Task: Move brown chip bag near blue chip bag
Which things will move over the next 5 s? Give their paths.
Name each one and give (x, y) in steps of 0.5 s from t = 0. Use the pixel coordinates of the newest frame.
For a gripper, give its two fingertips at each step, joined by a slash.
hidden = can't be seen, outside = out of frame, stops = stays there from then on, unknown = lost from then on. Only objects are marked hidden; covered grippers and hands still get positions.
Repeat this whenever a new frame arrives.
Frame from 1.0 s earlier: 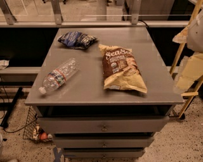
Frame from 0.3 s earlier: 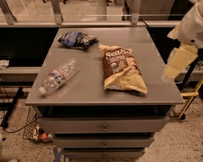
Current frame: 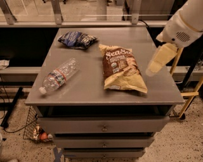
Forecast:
brown chip bag: (122, 69) (122, 69) (122, 69) (122, 69) (122, 69) (122, 69) (122, 69) (121, 64) (121, 55) (121, 50) (117, 45)
robot gripper: (149, 74)/(155, 56) (130, 72)/(137, 56) (114, 71)/(122, 54) (107, 68)/(115, 53) (100, 65)/(109, 51) (101, 65)/(110, 53) (104, 64)/(110, 56) (107, 55)/(110, 52) (110, 43)/(112, 41) (109, 38)/(110, 36) (105, 34)/(106, 32)

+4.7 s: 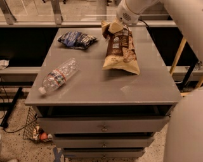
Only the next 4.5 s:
brown chip bag: (121, 48) (115, 43) (109, 38) (107, 37) (105, 38) (105, 39) (105, 40) stops
robot gripper: (108, 37)/(110, 35) (103, 32)/(105, 30) (98, 27)/(99, 26) (95, 28)/(97, 26) (94, 29)/(95, 27) (93, 31)/(96, 27) (92, 36)/(98, 27) (93, 38)/(100, 25) (97, 32)/(104, 20) (101, 28)/(107, 16)

